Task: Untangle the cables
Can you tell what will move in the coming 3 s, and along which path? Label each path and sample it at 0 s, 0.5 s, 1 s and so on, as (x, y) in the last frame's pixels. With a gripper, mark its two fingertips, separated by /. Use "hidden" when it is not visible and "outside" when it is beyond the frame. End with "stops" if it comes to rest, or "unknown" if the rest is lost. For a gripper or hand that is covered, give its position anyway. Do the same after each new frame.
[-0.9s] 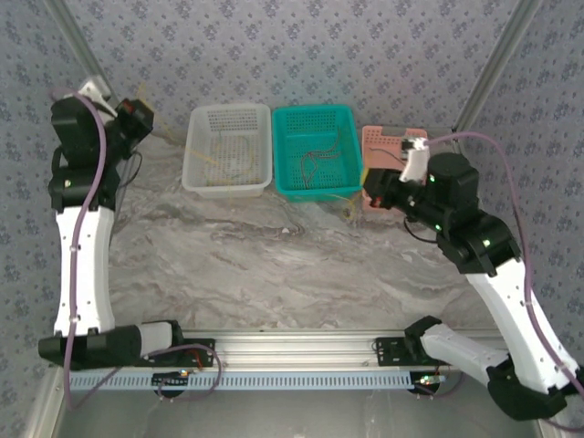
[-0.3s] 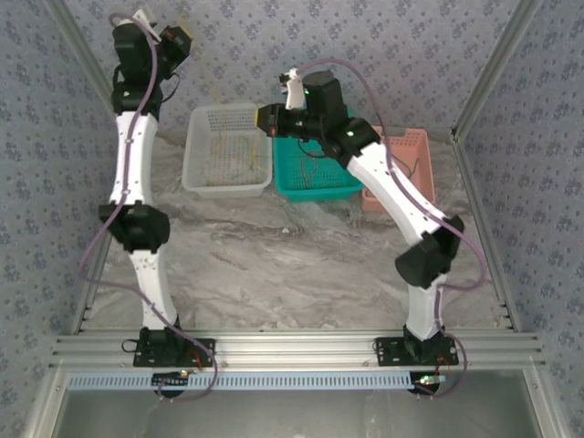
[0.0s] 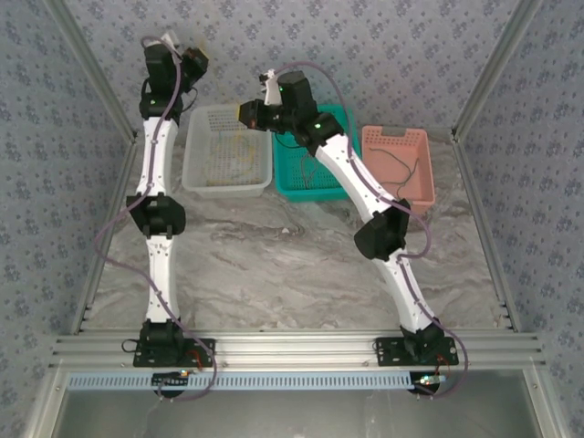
yellow cable: (231, 139) (234, 150) stops
robot's left gripper: (202, 54)/(202, 54) (219, 110)/(219, 110) (198, 136)/(214, 123) (171, 154)/(190, 137) (160, 206)/(185, 193) (155, 238)/(184, 222) (150, 245)/(182, 233)
robot's right gripper: (238, 113)/(239, 113) (240, 143)/(240, 144) (239, 151)/(253, 155) (275, 152)/(293, 154) (342, 207)/(373, 199) (398, 226)/(435, 236) (413, 231)/(448, 242)

